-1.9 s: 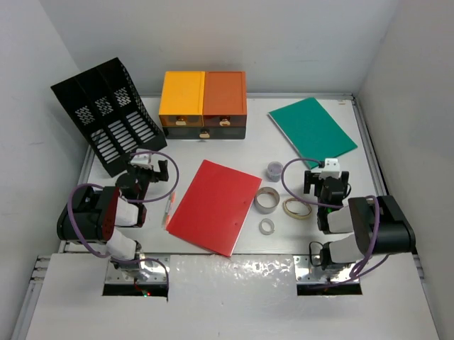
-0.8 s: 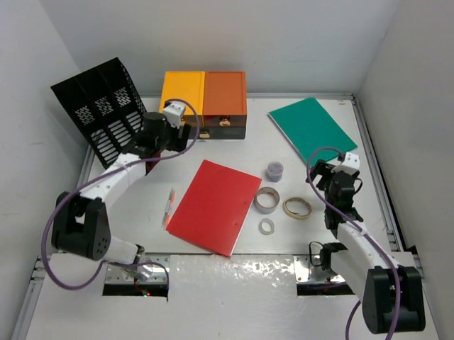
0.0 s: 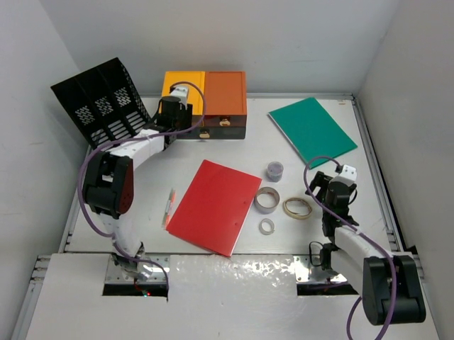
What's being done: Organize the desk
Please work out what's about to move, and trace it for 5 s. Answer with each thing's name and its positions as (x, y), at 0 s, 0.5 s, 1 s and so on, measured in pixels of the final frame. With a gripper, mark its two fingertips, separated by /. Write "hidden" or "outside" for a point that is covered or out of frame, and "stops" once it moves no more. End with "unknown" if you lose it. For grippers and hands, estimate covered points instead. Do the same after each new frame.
small clear drawer of yellow compartment: (182, 109) (182, 109) (180, 126) (178, 138) (192, 142) (196, 142) stops
small clear drawer of brown compartment: (225, 109) (225, 109) (224, 109) (223, 110) (231, 107) stops
robot's left gripper: (176, 121)/(188, 122) (178, 122)/(187, 123) (174, 136)/(183, 138) (173, 147)/(182, 150) (190, 152)/(191, 153) (194, 151)/(195, 152) (174, 151)/(187, 163) (163, 181)/(175, 194) (162, 200)/(165, 204) (165, 200)/(168, 203) (166, 201)/(170, 205)
robot's right gripper: (312, 181)/(333, 189) (312, 182)/(333, 190) (312, 183)/(333, 190) (312, 183)/(333, 190) (310, 183)/(331, 190) (309, 183)/(331, 190) (301, 169)/(320, 172) (285, 170)/(299, 169) (283, 178)/(297, 175) (284, 180)/(299, 177) (285, 181)/(299, 178)

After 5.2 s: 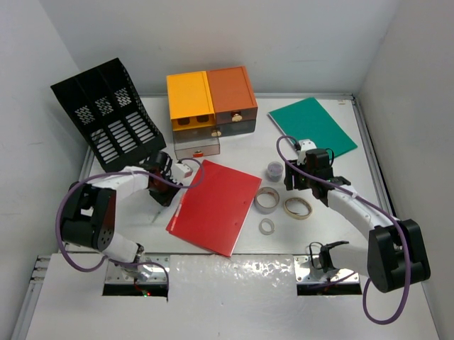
pale grey pen: (162, 208) (159, 189) (163, 157) (189, 124) (205, 138) stops
orange pen: (177, 212) (167, 209) (157, 206) (150, 205) (144, 205) (147, 205) (146, 201) (143, 195) (154, 182) (173, 165) (192, 148)
robot's left gripper: (166, 201)/(170, 205) (159, 200)/(161, 201) (170, 149)/(172, 150) (191, 117)/(199, 122) (126, 109)/(154, 124) (135, 193)/(154, 207) (142, 205)/(156, 214) (147, 210)/(148, 211) (149, 139)/(151, 140) (188, 127)/(193, 130) (187, 115)/(194, 122)

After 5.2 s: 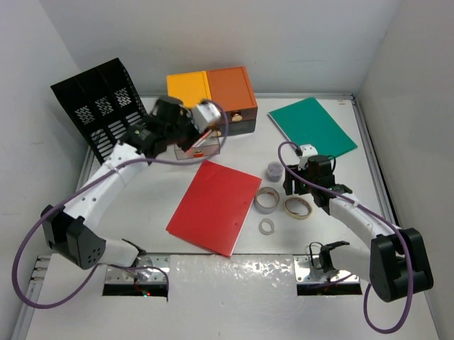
small clear drawer of yellow compartment: (196, 142) (196, 142) (195, 132) (192, 115) (192, 110) stops
small clear drawer of brown compartment: (233, 106) (233, 106) (233, 106) (233, 106) (233, 106) (233, 106) (233, 106) (233, 106) (235, 110) (240, 128) (243, 139)
robot's left gripper: (196, 134)/(200, 140) (201, 172)/(203, 177) (193, 147)/(195, 150) (186, 125)/(189, 128) (183, 129)/(189, 135) (138, 155)/(151, 158) (139, 166)/(151, 170) stops
robot's right gripper: (284, 185)/(299, 182) (284, 186)/(299, 183) (284, 186)/(299, 183) (284, 187)/(299, 184) (284, 185)/(299, 183) (257, 137)/(281, 131) (234, 120)/(249, 116) (229, 117)/(243, 114) (234, 118)/(242, 116) (240, 144)/(248, 142) (233, 161)/(252, 155)

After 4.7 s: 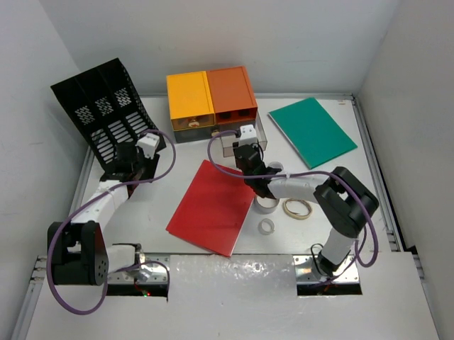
small clear drawer of brown compartment: (243, 137) (243, 140) (243, 140) (243, 140) (243, 140) (243, 140) (243, 140) (243, 140) (243, 140) (242, 134) (235, 108)
small clear jar of paper clips: (275, 171) (275, 171) (275, 171) (275, 171) hidden hidden (233, 135) (233, 135) (233, 135) (233, 135) hidden
robot's right gripper: (241, 152)/(250, 150) (234, 161)/(255, 154) (273, 166)/(297, 164) (265, 173)/(283, 168) (279, 164)/(293, 162) (238, 109)/(253, 103) (229, 137)/(242, 129) (227, 132)/(248, 118) (255, 160)/(255, 159) (245, 147)/(246, 147) (240, 126)/(240, 126)

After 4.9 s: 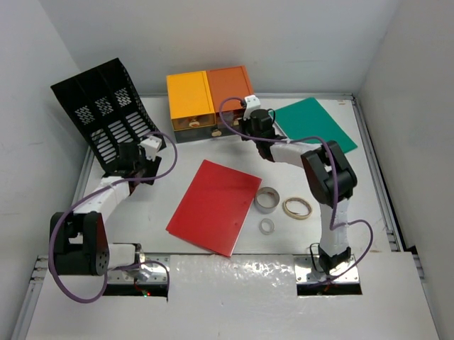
red folder: (214, 208) (214, 208) (214, 208) (214, 208) (214, 209) (206, 223) stops
robot's right gripper: (241, 127)/(241, 126) (238, 136)/(245, 135) (235, 124)/(235, 124) (235, 133)/(240, 132) (237, 163)/(238, 162) (213, 178)/(214, 178) (208, 151)/(223, 147) (214, 139)/(227, 137) (211, 128)/(221, 126) (214, 130)/(222, 128) (218, 139)/(226, 138)

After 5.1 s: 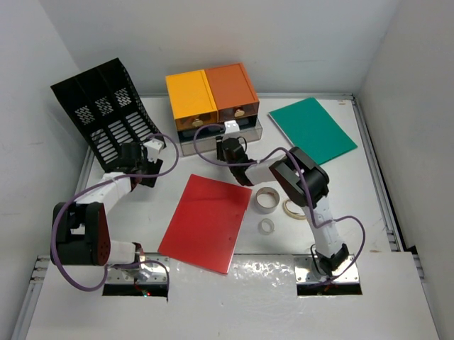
wide clear drawer: (219, 130) (224, 146) stops
wide grey tape roll: (267, 200) (267, 200) (267, 200) (267, 200) (267, 200) (255, 181) (218, 123) (199, 138) (197, 148) stops
robot's left gripper: (141, 174)/(154, 179) (141, 174)/(153, 179) (141, 173)/(153, 178) (200, 143)/(210, 156) (258, 187)/(263, 201) (264, 193)/(264, 195) (216, 114)/(217, 115) (189, 133)/(191, 134) (190, 142)/(192, 143) (188, 142)/(195, 148) (190, 133)/(199, 140)
robot's right gripper: (220, 145)/(228, 144) (226, 163)/(234, 161) (222, 164)/(242, 157) (290, 165)/(313, 169) (308, 180)/(331, 187) (308, 183)/(332, 188) (304, 184)/(328, 188) (305, 183)/(329, 187) (302, 188)/(326, 192) (303, 200)/(315, 202) (303, 202)/(308, 203)

